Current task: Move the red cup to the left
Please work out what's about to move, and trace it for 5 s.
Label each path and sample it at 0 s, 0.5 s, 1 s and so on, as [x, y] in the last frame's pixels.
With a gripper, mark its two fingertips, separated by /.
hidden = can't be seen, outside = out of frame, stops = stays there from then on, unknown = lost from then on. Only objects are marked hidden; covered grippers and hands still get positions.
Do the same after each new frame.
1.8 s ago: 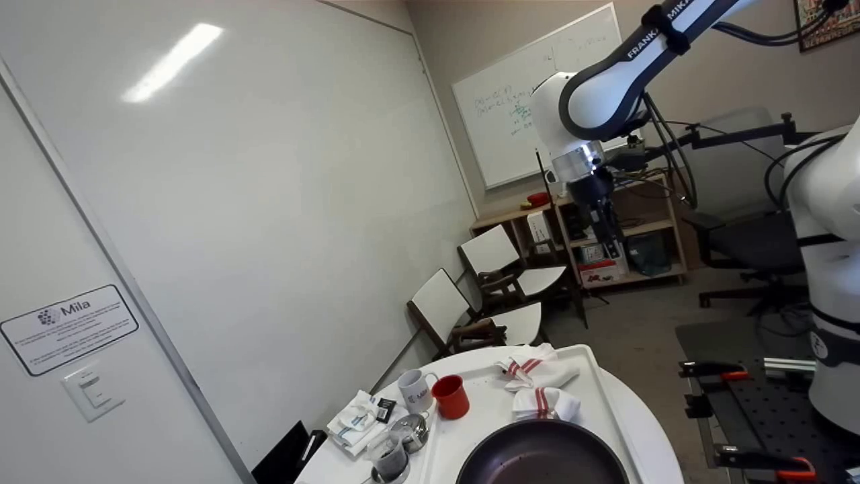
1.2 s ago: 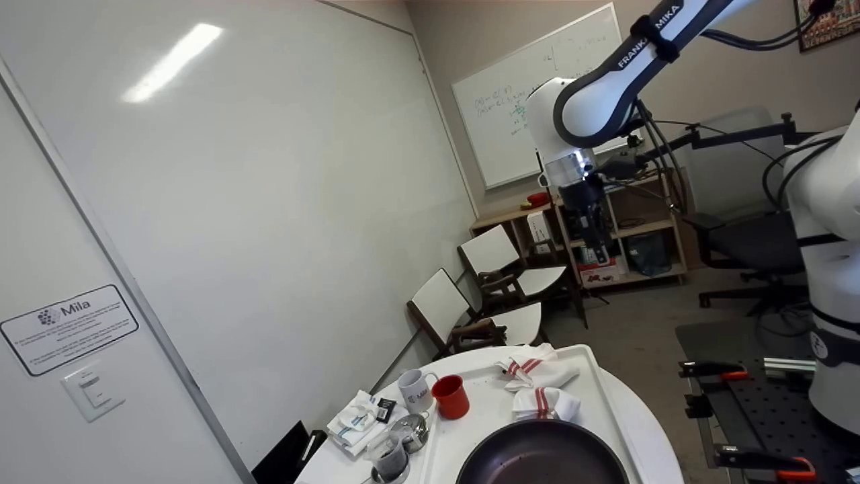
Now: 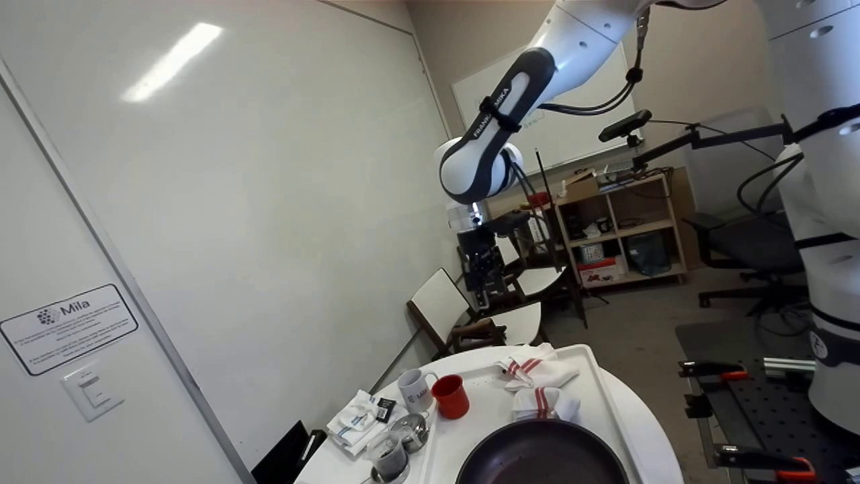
gripper: [502, 292]/[486, 307] [475, 307]/[447, 316] [468, 325]/[437, 332] [470, 332]/[438, 338] [473, 333]/[441, 338] [473, 334]/[442, 339] [478, 341]/[447, 346] [472, 349]/[443, 354] [477, 359]/[450, 364] [477, 364]/[451, 368] [483, 367]/[457, 372]

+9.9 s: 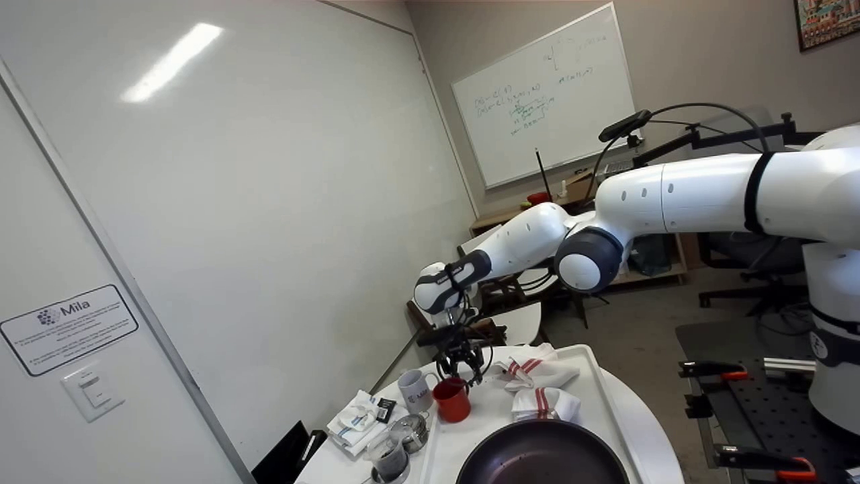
red cup: [451, 399] [457, 397] [462, 396] [467, 393] [472, 381] [477, 369] [484, 358] [491, 345] [489, 339] [495, 343] [499, 343]
gripper: [481, 382]/[462, 385] [475, 386]/[471, 387] [477, 385]/[472, 385] [480, 375]/[476, 377] [481, 362]/[478, 364] [478, 353]/[474, 356] [481, 345]/[478, 348] [487, 331]/[485, 335] [482, 326]/[480, 330] [489, 330]/[487, 334] [493, 330]/[491, 334]

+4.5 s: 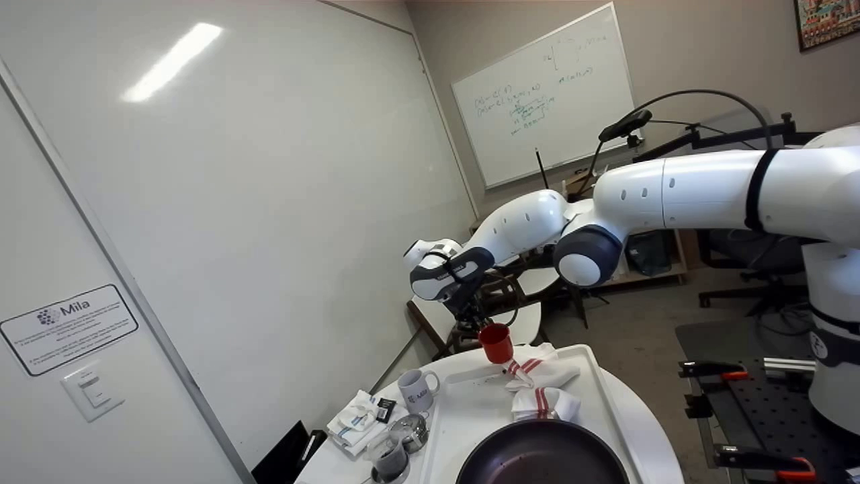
red cup: [496, 343] [500, 343] [495, 349] [491, 355] [485, 362] [476, 375] [467, 388] [460, 397] [454, 402] [449, 407] [449, 407]
gripper: [490, 330]/[487, 334] [494, 330]/[491, 334] [494, 334]/[492, 337] [488, 341]/[486, 345] [477, 349]/[475, 353] [468, 357]/[466, 361] [456, 373]/[455, 378] [444, 388]/[442, 392] [436, 396]/[434, 401] stops

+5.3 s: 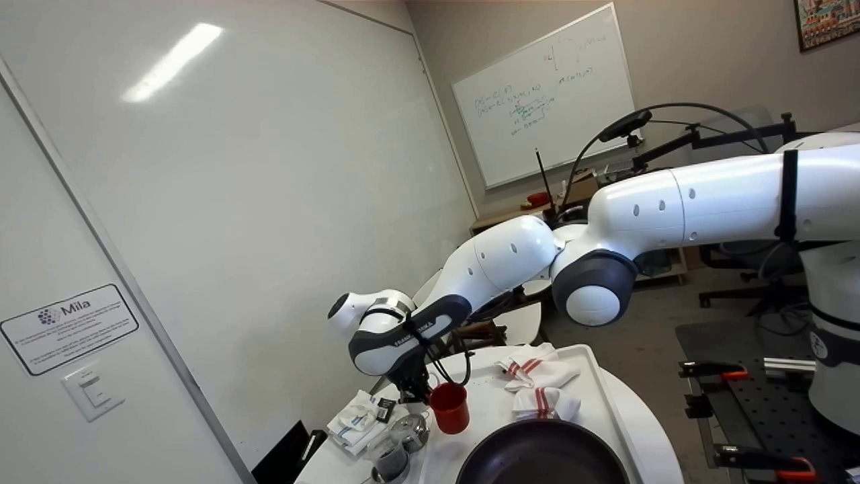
red cup: [449, 407] [448, 408] [442, 399] [442, 400] [442, 401] [439, 411] [433, 437] [434, 460] [432, 461] [438, 463] [444, 465]
gripper: [434, 395]/[432, 400] [433, 396]/[431, 401] [427, 388]/[426, 393] [428, 383]/[427, 388] [429, 386]/[428, 391] [423, 398]/[422, 403] [409, 432]/[408, 438] [412, 453]/[411, 459] [410, 452]/[409, 458] [418, 452]/[417, 458] [427, 451]/[425, 462]

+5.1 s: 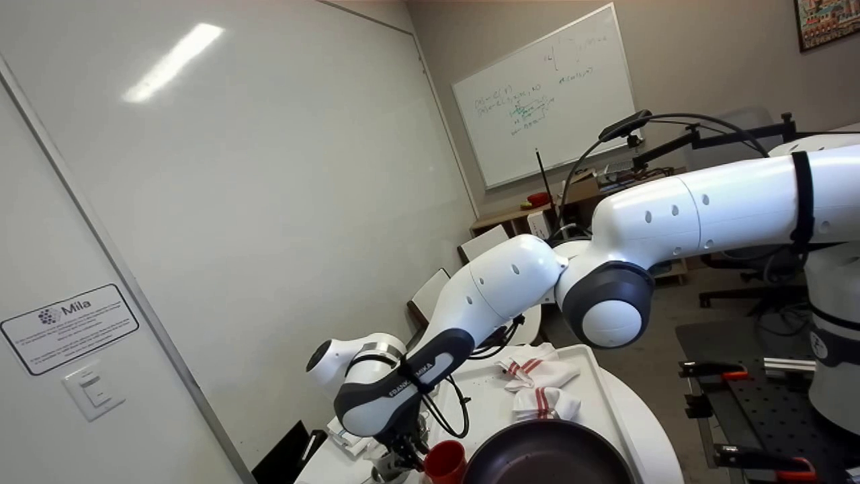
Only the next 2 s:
gripper: [427, 449]/[425, 464] [427, 439]/[421, 474] [399, 428]/[391, 467] [389, 408]/[378, 446] [396, 401]/[384, 437]

